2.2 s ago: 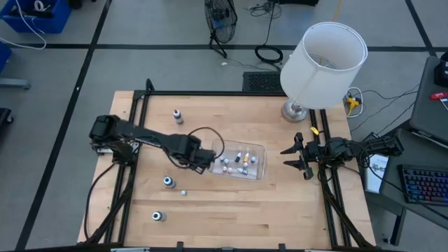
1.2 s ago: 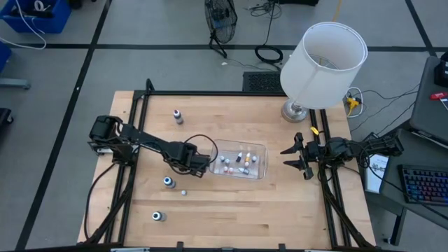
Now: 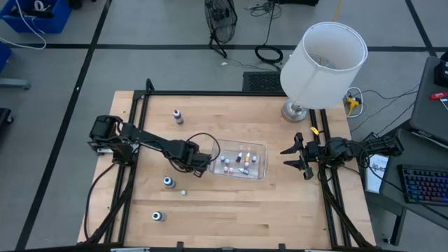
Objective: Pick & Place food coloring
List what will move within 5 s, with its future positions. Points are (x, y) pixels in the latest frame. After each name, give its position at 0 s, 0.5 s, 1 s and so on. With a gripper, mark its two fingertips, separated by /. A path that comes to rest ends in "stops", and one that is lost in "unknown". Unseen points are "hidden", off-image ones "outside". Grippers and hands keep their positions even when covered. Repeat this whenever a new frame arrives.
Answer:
robot's left gripper: (187, 163)/(190, 164) (205, 146)/(208, 149) (218, 155)/(220, 158) (218, 160)/(220, 163) (218, 160)/(220, 164) (218, 155)/(221, 159) (203, 179)/(203, 185) (195, 191)/(196, 197) (186, 183)/(188, 194) (179, 185)/(181, 195) (180, 188)/(181, 196)

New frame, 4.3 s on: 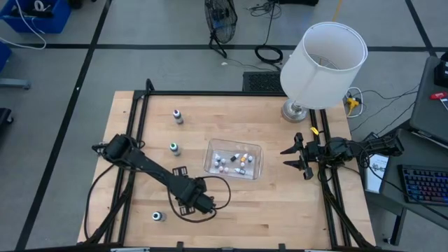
robot's left gripper: (180, 184)/(182, 194) (180, 187)/(181, 196) (181, 187)/(182, 195) (181, 188)/(182, 195) (182, 190)/(182, 193) (193, 183)/(193, 186) (217, 137)/(217, 140) (218, 147)/(218, 149) (219, 154)/(219, 158) (219, 150)/(219, 158) (220, 124)/(221, 133)

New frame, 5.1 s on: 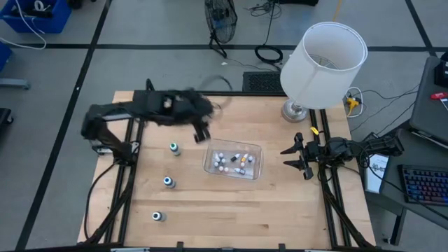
purple food coloring bottle: hidden (178, 117) (178, 117) (178, 117) (178, 117) (185, 118) (200, 121) (216, 124) hidden hidden hidden
robot's left gripper: (209, 109)/(212, 117) (180, 102)/(185, 107) (166, 105)/(176, 110) (173, 109)/(183, 113) (173, 113)/(182, 116) (174, 113)/(182, 116) (178, 114)/(183, 117) (209, 115)/(212, 120) (232, 137)/(233, 143) (231, 146)/(233, 152) (228, 149)/(230, 154)

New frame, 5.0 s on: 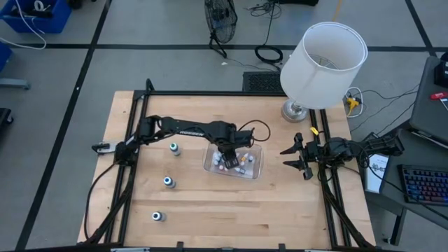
robot's left gripper: (228, 149)/(230, 154) (230, 143)/(235, 155) (197, 127)/(205, 138) (176, 135)/(186, 144) (173, 144)/(183, 152) (173, 147)/(181, 153) (186, 142)/(191, 146) (213, 130)/(216, 135) (216, 141)/(219, 147) stops

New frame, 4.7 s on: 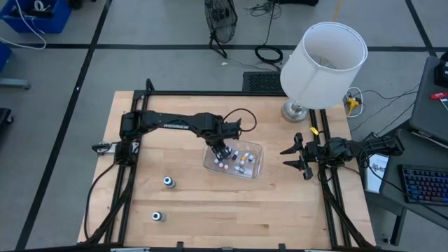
robot's left gripper: (214, 141)/(217, 146) (213, 139)/(219, 148) (213, 135)/(220, 146) (198, 140)/(206, 151) (171, 163)/(181, 172) (165, 177)/(174, 186) (166, 178)/(175, 186) (168, 181)/(174, 186) (186, 173)/(190, 179) (203, 146)/(206, 153) (207, 151)/(209, 157)

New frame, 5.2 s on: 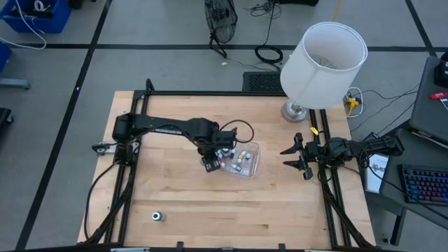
robot's left gripper: (206, 152)/(208, 158) (207, 153)/(209, 159) (206, 152)/(210, 164) (200, 149)/(205, 162) (178, 173)/(187, 186) (159, 195)/(170, 202) (156, 204)/(168, 209) (149, 216)/(161, 220) (151, 214)/(162, 218) (154, 214)/(165, 217) (160, 212)/(167, 215)

